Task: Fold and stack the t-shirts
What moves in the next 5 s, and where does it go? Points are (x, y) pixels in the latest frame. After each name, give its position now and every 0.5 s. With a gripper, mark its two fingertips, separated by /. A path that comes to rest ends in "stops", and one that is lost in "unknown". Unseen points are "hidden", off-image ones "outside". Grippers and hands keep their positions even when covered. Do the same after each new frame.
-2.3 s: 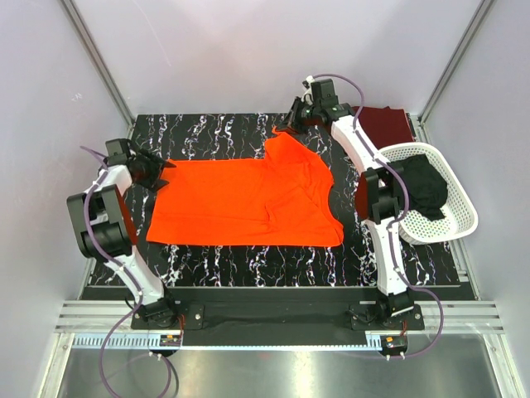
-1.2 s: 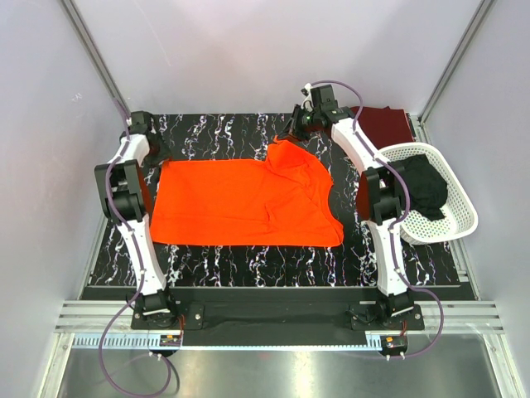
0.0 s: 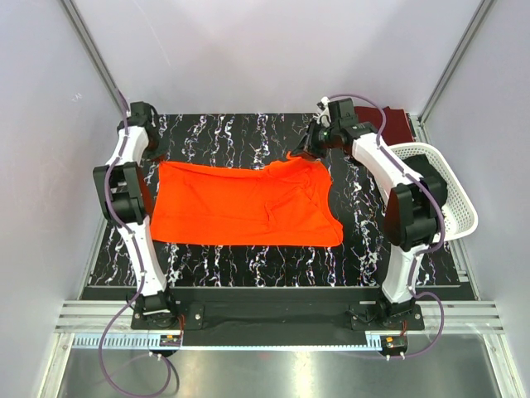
orange t-shirt: (248, 205) (247, 209) (246, 213) (246, 214) (247, 215) (247, 216) (248, 218) (248, 218) (248, 218) (248, 218) (250, 212)
robot's left gripper: (160, 160)/(160, 160) (155, 172)/(155, 172) (158, 183)/(158, 183) (157, 193)/(157, 193) (156, 196)/(156, 196) (153, 207)/(161, 203) (168, 178)/(174, 174) (161, 181)/(175, 171) (164, 189)/(176, 181) (167, 193)/(175, 187) (161, 193)/(172, 183)
robot's right gripper: (292, 156)/(292, 156) (296, 172)/(296, 172) (307, 176)/(307, 176) (309, 192)/(309, 192) (311, 203)/(311, 203) (311, 215)/(311, 215) (309, 215)/(315, 218) (321, 180)/(336, 190) (323, 184)/(333, 190) (327, 189)/(327, 189) (334, 183)/(336, 184)

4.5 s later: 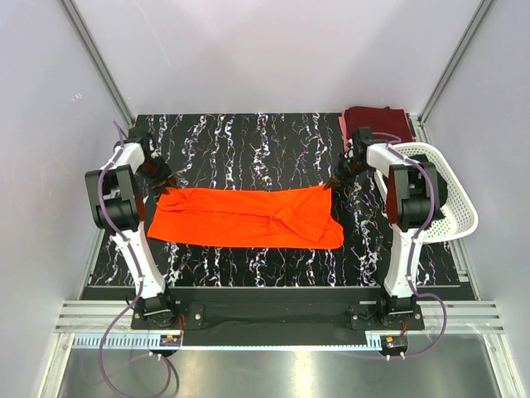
robot's left gripper: (167, 193)/(176, 187) (162, 194)/(172, 184) (162, 196)/(174, 186) (167, 212)/(173, 207) (167, 218)/(171, 214) (167, 218)/(171, 214) (167, 218)/(171, 214) (167, 218)/(171, 214) (167, 218)/(171, 214) (166, 217)/(172, 212) (177, 211)/(182, 206)
robot's right gripper: (326, 189)/(326, 189) (335, 184)/(335, 184) (332, 172)/(345, 180) (292, 188)/(297, 190) (287, 193)/(293, 195) (283, 198)/(289, 201) (268, 232)/(274, 234) (287, 203)/(291, 205) (283, 222)/(283, 222) (284, 232)/(284, 232) (309, 250)/(309, 250)

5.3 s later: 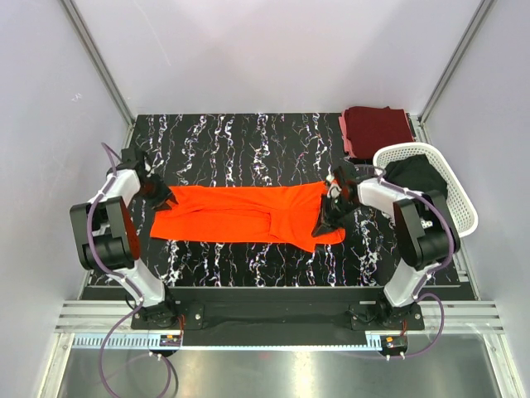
orange t-shirt: (251, 215) (249, 215) (250, 209) (250, 209) (249, 210) (237, 195) (246, 188) (253, 182) (254, 183) (271, 196) (282, 205)
robot's left gripper: (171, 207)/(176, 203) (165, 214)/(169, 210) (159, 218)/(165, 212) (168, 200)/(179, 192) (171, 194)/(185, 187) (164, 198)/(178, 193) (160, 201)/(175, 195) (128, 204)/(145, 193) (127, 225)/(144, 212) (146, 231)/(162, 222) (207, 246)/(221, 242)
robot's right gripper: (313, 234)/(313, 234) (320, 218)/(320, 218) (328, 198)/(331, 199) (314, 181)/(327, 189) (288, 201)/(307, 217) (282, 167)/(304, 172) (268, 142)/(293, 142) (196, 200)/(222, 194) (198, 217)/(221, 209) (244, 247)/(267, 235) (270, 258)/(297, 249)

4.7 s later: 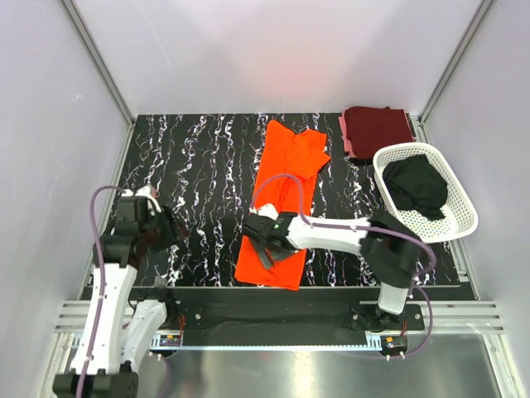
orange t-shirt: (282, 205) (282, 205) (282, 205) (283, 205) (283, 205) (284, 207) (285, 204) (288, 189) (288, 185) stops
robot's left gripper: (173, 239)/(188, 233) (217, 259)/(232, 255) (228, 272)/(242, 269) (231, 276)/(243, 273) (238, 275)/(244, 273) (244, 277)/(244, 277) (240, 281)/(240, 281) (252, 232)/(252, 232) (257, 198)/(257, 198) (260, 190)/(260, 190) (255, 161)/(264, 159)
robot's right gripper: (273, 261)/(297, 248) (285, 275)/(306, 274) (295, 279)/(312, 286) (293, 282)/(307, 287) (295, 280)/(301, 282) (302, 287)/(302, 287) (305, 289)/(305, 289) (316, 231)/(316, 231) (318, 206)/(318, 206) (318, 197)/(318, 197) (318, 176)/(326, 180)

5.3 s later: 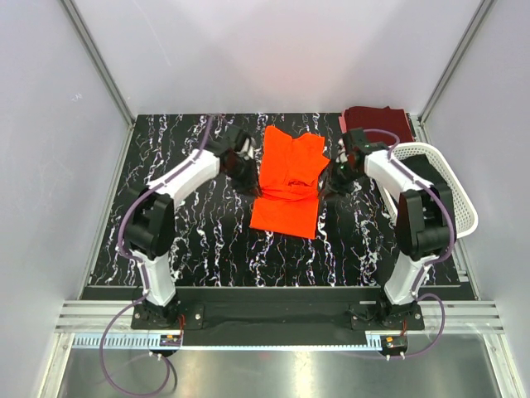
robot's left gripper: (258, 196)/(261, 195) (264, 209)/(267, 209) (260, 222)/(263, 222) (252, 205)/(263, 205) (249, 220)/(258, 220) (249, 224)/(258, 224) (251, 223)/(258, 223) (251, 222)/(256, 222) (250, 226)/(254, 225) stops
robot's right gripper: (318, 198)/(323, 200) (298, 205)/(305, 208) (299, 171)/(308, 174) (315, 188)/(333, 191) (322, 177)/(333, 183) (316, 157)/(324, 165) (320, 158)/(322, 161) (314, 154)/(315, 155) (297, 156)/(301, 158) (297, 168)/(306, 171) (293, 178)/(302, 182)

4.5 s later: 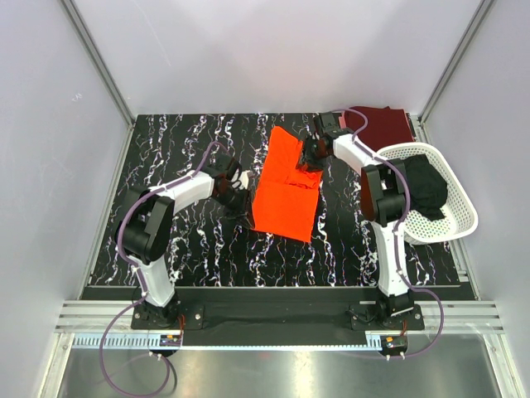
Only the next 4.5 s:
robot's left gripper: (250, 227)/(254, 226) (250, 227)/(254, 227) (251, 227)/(255, 226) (251, 227)/(255, 226) (241, 225)/(250, 225) (232, 215)/(246, 219) (236, 231)/(244, 245) (248, 228)/(251, 242) (248, 227)/(250, 238) (242, 213)/(249, 231)
robot's right gripper: (297, 168)/(306, 171) (293, 178)/(302, 182) (302, 164)/(312, 170) (306, 185)/(306, 185) (307, 177)/(314, 181) (295, 234)/(318, 229) (300, 234)/(320, 215) (311, 260)/(317, 233) (300, 263)/(302, 236) (305, 248)/(316, 221)

